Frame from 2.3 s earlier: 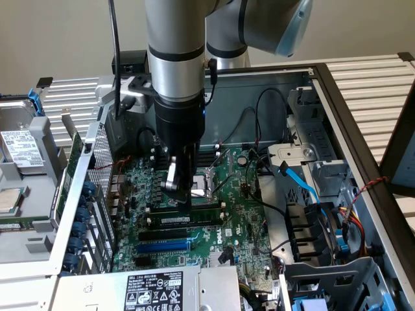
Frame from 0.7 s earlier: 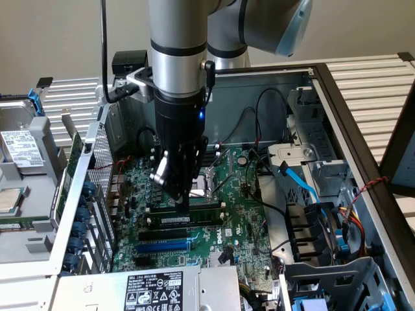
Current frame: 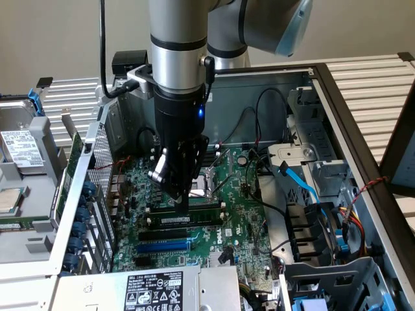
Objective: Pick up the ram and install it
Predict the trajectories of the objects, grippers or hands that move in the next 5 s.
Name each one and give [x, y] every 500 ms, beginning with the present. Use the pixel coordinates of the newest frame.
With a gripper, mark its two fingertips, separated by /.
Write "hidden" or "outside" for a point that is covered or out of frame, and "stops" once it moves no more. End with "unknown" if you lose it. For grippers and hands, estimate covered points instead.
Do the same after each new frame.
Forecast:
black robot gripper: [181, 215]/[184, 213] [181, 215]/[184, 213] [181, 214]/[184, 213] [181, 214]/[184, 213] [181, 214]/[184, 213] [181, 213]/[184, 211] [181, 211]/[184, 209] [182, 210]/[185, 208] [184, 209]/[186, 207] stops

